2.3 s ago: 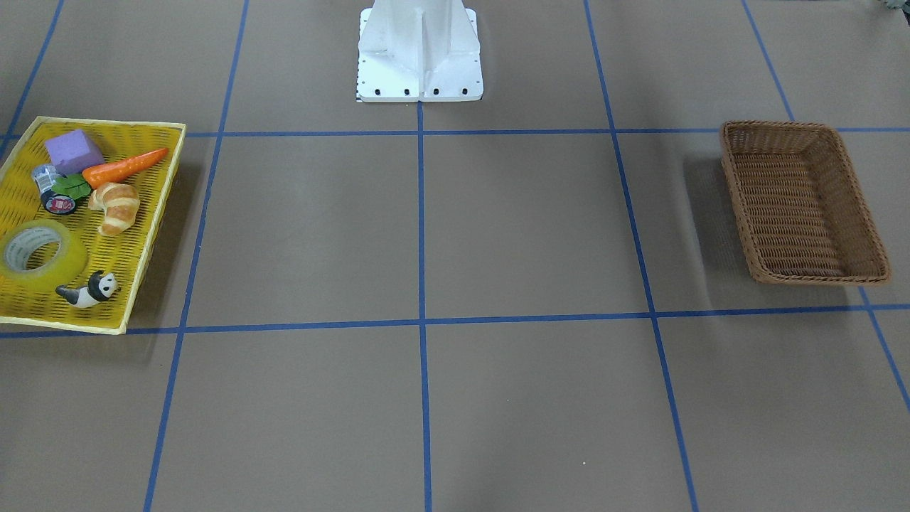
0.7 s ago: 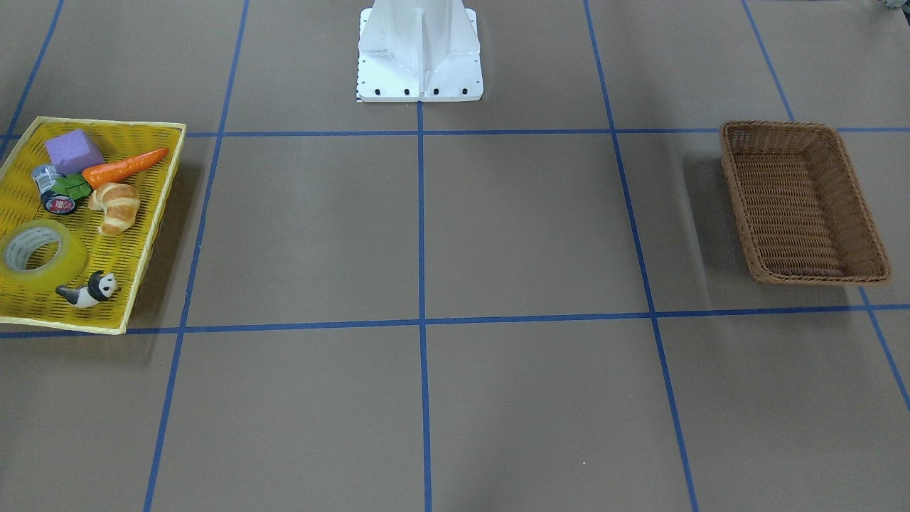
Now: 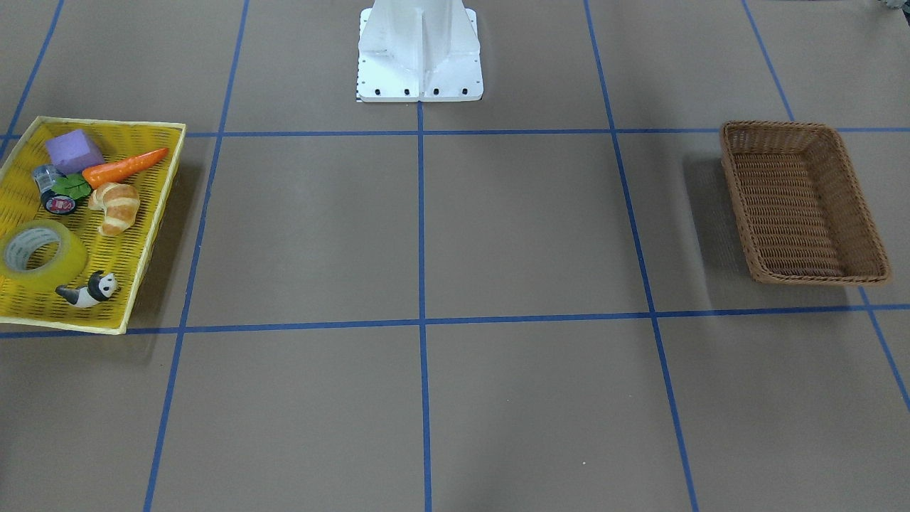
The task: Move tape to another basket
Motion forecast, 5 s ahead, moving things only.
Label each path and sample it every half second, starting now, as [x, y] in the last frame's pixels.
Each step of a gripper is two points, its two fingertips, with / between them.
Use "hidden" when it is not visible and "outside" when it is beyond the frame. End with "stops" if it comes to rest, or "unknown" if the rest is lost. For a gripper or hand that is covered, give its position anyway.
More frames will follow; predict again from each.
yellow tape roll: [43, 256] [43, 256] [43, 256] [43, 256] [43, 256] [43, 256] [42, 256] [39, 256] [36, 256] [112, 249] [193, 241]
left gripper: outside outside [20, 247]/[0, 273] [27, 251]/[0, 276] [34, 254]/[0, 278] [39, 254]/[1, 278] [40, 257]/[4, 279] [28, 261]/[3, 279] [16, 266]/[3, 279] [92, 257]/[80, 269] [173, 247]/[162, 258]

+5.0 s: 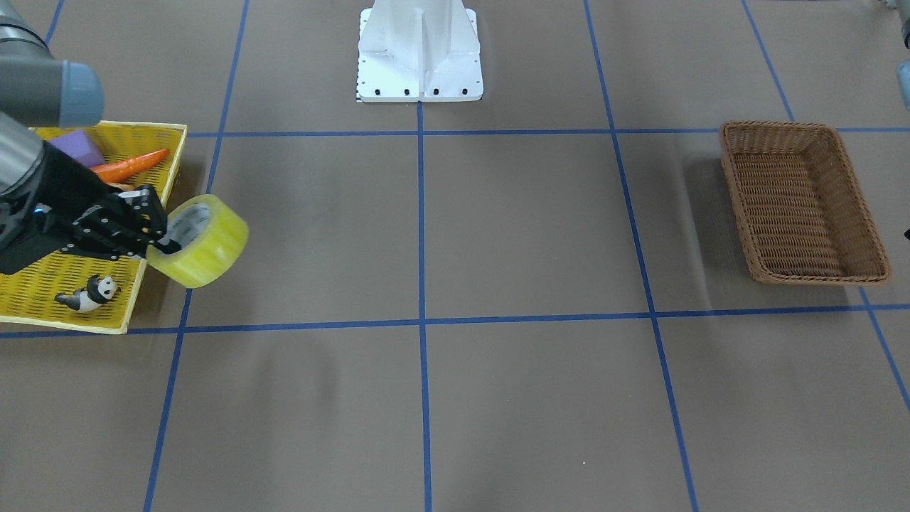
yellow tape roll: [199, 240] [282, 184] [349, 129] [377, 93] [406, 65] [433, 39] stops
left gripper: [179, 246]/[168, 257] [260, 192]/[250, 202] [323, 140]/[315, 151] [349, 107]/[342, 120] [380, 79]/[373, 93] [407, 54]/[400, 68] [409, 53]/[402, 68] [409, 54]/[401, 69] [407, 55]/[397, 73] [395, 58]/[379, 89] [383, 62]/[361, 105]
right gripper: outside outside [706, 220]/[711, 206] [616, 161]/[625, 141] [542, 103]/[557, 78] [474, 50]/[493, 21] [460, 44]/[472, 17] [454, 38]/[457, 15] [449, 34]/[446, 14] stops

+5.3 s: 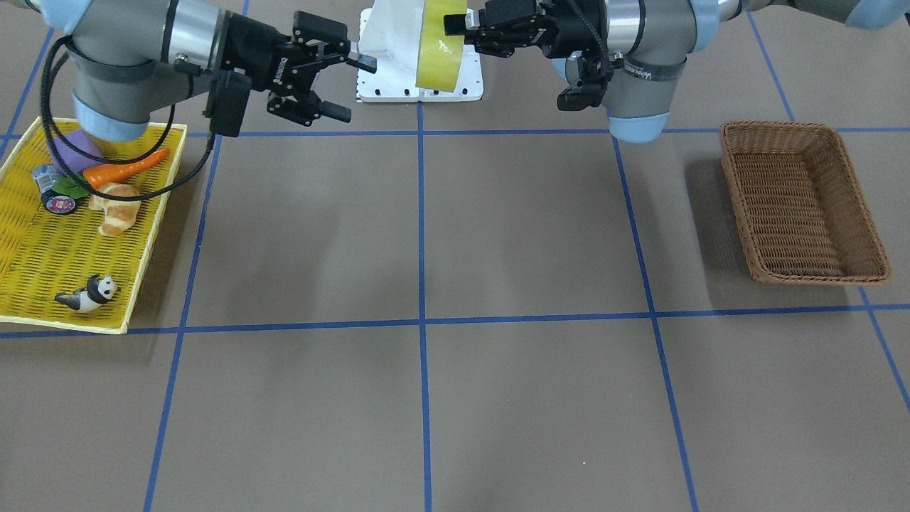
yellow tape roll: [441, 43] [579, 100] [717, 158] [838, 209] [827, 209] [817, 209] [799, 211] [786, 213] stops
right gripper: [449, 34]/[445, 23] [583, 93]/[576, 83] [717, 152]/[706, 143] [833, 203]/[819, 197] [821, 203]/[805, 200] [808, 203]/[790, 203] [819, 201]/[785, 200] [829, 199]/[783, 198] outside outside outside

